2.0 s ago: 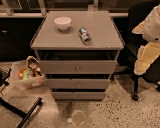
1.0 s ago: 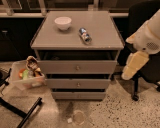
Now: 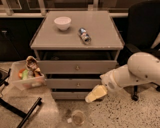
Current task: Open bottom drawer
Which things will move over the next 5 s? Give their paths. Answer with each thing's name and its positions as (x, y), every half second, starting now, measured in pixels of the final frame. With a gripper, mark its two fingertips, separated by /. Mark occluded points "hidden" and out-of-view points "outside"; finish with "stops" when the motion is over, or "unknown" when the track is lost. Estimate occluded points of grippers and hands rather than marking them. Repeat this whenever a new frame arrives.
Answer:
robot gripper: (87, 101)/(100, 77) (86, 97)/(100, 73) (85, 99)/(100, 77) (85, 104)/(100, 85) (85, 113)/(101, 97) (84, 109)/(101, 96) (84, 109)/(102, 96) (84, 105)/(101, 96) (84, 103)/(101, 95) (85, 100)/(101, 94) (85, 98)/(99, 93)

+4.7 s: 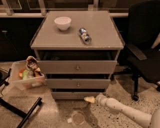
robot gripper: (85, 99)/(100, 93) (85, 97)/(99, 93) (84, 96)/(97, 92) (88, 93)/(93, 91) (90, 91)/(91, 90) (89, 91)/(90, 90) (89, 91)/(90, 90) (88, 91)/(89, 90) (87, 91)/(88, 91) stops

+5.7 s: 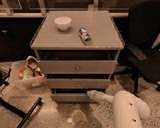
grey drawer with round knob: (78, 96) (78, 96) (78, 96) (78, 97) (78, 97) (78, 97) (78, 98) (78, 100) (78, 101) (78, 102) (78, 104)
robot gripper: (87, 93)/(88, 92) (87, 93)/(88, 92) (87, 94)/(88, 93) (87, 95)/(88, 94) (87, 95)/(88, 94) (87, 96)/(88, 95) (86, 98)/(88, 96) (86, 100)/(87, 99) (86, 102)/(87, 101) (85, 105)/(87, 104) (84, 108)/(85, 107)

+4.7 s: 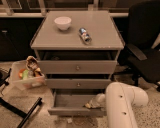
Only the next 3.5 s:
grey drawer with round knob: (78, 103) (78, 105) (78, 106) (78, 106) (78, 106) (78, 108) (78, 110) (78, 112)
robot gripper: (85, 106)/(86, 105) (83, 110)/(84, 109) (82, 111)/(84, 110) (85, 111)/(86, 110) (88, 112)/(88, 111) (86, 116)/(87, 115) (85, 120)/(86, 119) (85, 124)/(86, 122)

